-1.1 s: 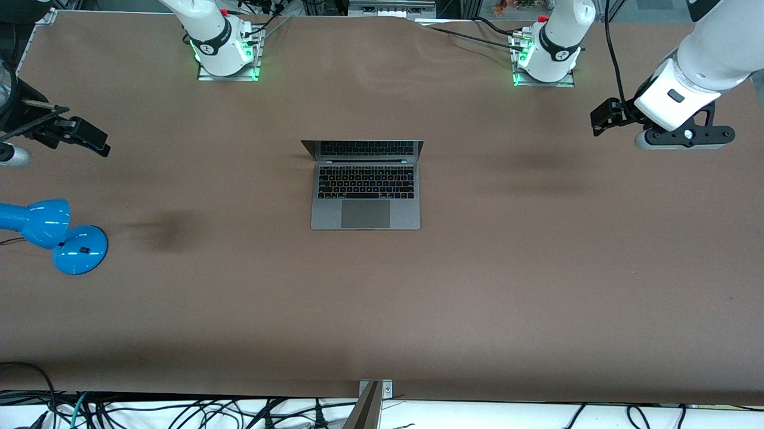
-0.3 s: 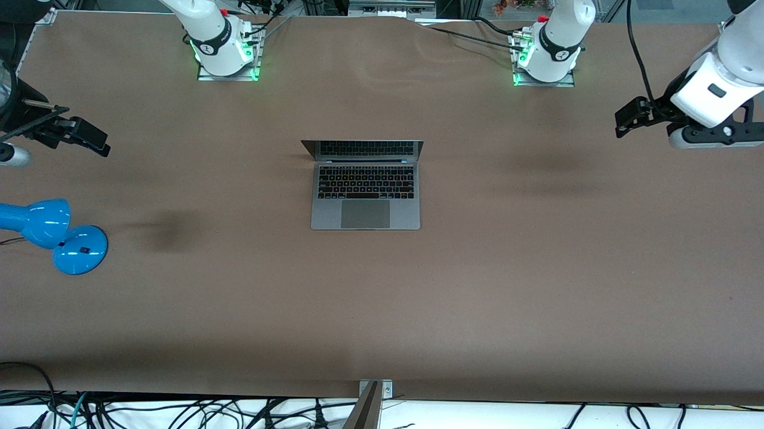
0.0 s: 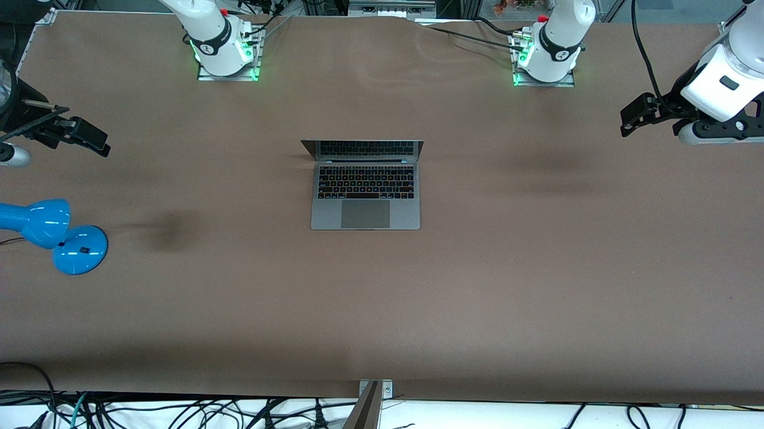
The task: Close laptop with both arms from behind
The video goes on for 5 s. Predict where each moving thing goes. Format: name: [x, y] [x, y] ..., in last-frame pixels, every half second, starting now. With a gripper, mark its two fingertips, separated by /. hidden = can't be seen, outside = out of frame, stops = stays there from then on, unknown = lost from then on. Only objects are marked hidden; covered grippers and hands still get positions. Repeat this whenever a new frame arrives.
robot's left gripper: [623, 132]/[671, 131] [628, 133]/[677, 131] [625, 138]/[674, 137] [604, 142]/[652, 143] [540, 145]/[586, 150] [490, 144]/[534, 147] [441, 140]/[479, 135] [410, 131]/[438, 128] [405, 129]/[406, 129] [406, 143]/[406, 143] [408, 171]/[409, 171]
robot's right gripper: [59, 145]/[106, 153] [59, 145]/[106, 153] [59, 145]/[106, 153] [59, 145]/[106, 153] [85, 134]/[131, 139] [183, 126]/[226, 122] [274, 114]/[293, 114] [314, 123]/[315, 123] [311, 141]/[311, 141] [309, 156]/[309, 156] [308, 178]/[308, 178]

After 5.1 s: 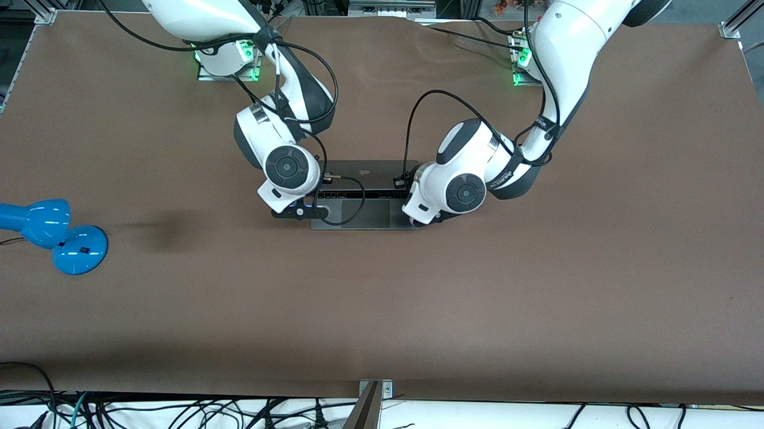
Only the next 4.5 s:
robot's left gripper: [409, 174]/[409, 174] [410, 192]/[410, 192] [411, 206]/[411, 206] [411, 210]/[412, 210] [407, 217]/[420, 213] [431, 210]/[464, 204] [475, 181]/[514, 175] [522, 161]/[562, 155] [567, 130]/[610, 126] [598, 116]/[641, 116]
robot's right gripper: [308, 180]/[308, 180] [313, 201]/[314, 201] [317, 214]/[317, 214] [318, 217]/[320, 217] [292, 230]/[315, 232] [237, 224]/[273, 230] [166, 220]/[206, 224] [74, 179]/[120, 186] [50, 132]/[98, 140] [62, 136]/[109, 143]

